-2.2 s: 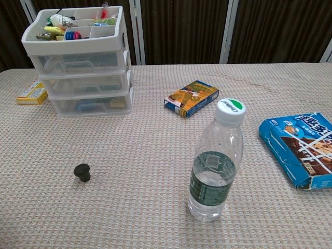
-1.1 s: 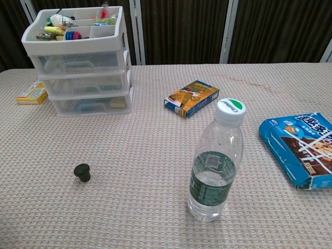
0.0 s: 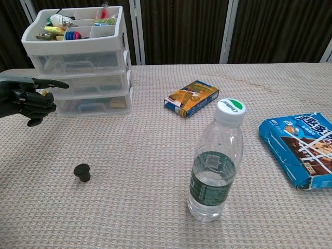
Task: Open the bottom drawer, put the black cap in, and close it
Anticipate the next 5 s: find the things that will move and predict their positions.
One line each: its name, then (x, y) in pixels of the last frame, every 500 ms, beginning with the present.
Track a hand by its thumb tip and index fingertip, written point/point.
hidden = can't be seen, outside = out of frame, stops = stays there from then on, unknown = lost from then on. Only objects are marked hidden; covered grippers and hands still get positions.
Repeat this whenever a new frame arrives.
five-fingered robot hand: (29, 125)/(68, 87) (44, 126)/(77, 91) (56, 125)/(85, 93) (64, 124)/(90, 94) (70, 121)/(95, 93) (76, 120)/(101, 93) (77, 123)/(105, 97) (73, 131)/(106, 103) (43, 116)/(88, 86) (11, 105)/(67, 78) (0, 106)/(57, 81)

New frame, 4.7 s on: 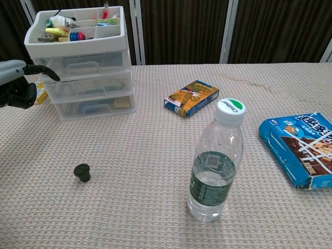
clear plastic drawer: (89, 79) (89, 79) (89, 79) (89, 80) (81, 99) stops
five-fingered robot hand: (1, 106)/(59, 80) (0, 106)/(56, 81) (2, 106)/(57, 82) (8, 108)/(59, 85) (5, 104)/(40, 100) (4, 98)/(40, 94) (22, 110)/(52, 102) (29, 166)/(65, 132) (50, 172)/(73, 149) (66, 170)/(80, 155) (67, 173)/(85, 156)

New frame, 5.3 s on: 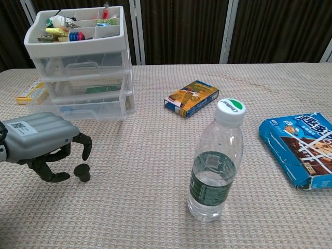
black cap: (82, 172) (82, 172) (81, 167) (81, 129) (77, 88) (86, 91) (99, 98) (98, 98) (99, 98) (99, 94) (98, 88)
clear plastic drawer: (81, 99) (81, 99) (81, 99) (81, 99) (81, 99) (81, 99) (81, 99) (81, 99) (81, 99) (82, 94) (82, 87)
five-fingered robot hand: (69, 176)/(85, 159) (74, 178)/(88, 162) (73, 172)/(84, 159) (73, 134)/(83, 121) (70, 93)/(78, 79) (72, 89)/(84, 69) (61, 94)/(92, 73) (39, 122)/(86, 117) (36, 144)/(80, 144) (42, 139)/(84, 138) (51, 128)/(89, 126)

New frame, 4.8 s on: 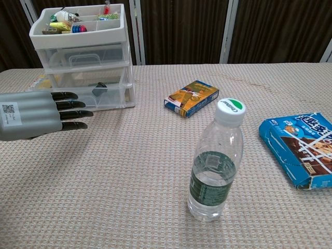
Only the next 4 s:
black cap: (100, 89) (96, 87) (102, 92) (106, 85) (105, 84) (107, 82) (108, 77) stops
clear plastic drawer: (82, 87) (81, 88) (82, 84) (85, 79) (86, 77) (88, 73) (89, 70) stops
five-fingered robot hand: (48, 129)/(87, 126) (55, 128)/(93, 126) (64, 124)/(101, 120) (63, 116)/(97, 111) (57, 113)/(91, 108) (58, 107)/(88, 102) (54, 102)/(83, 97) (47, 101)/(77, 93) (34, 93)/(68, 76)

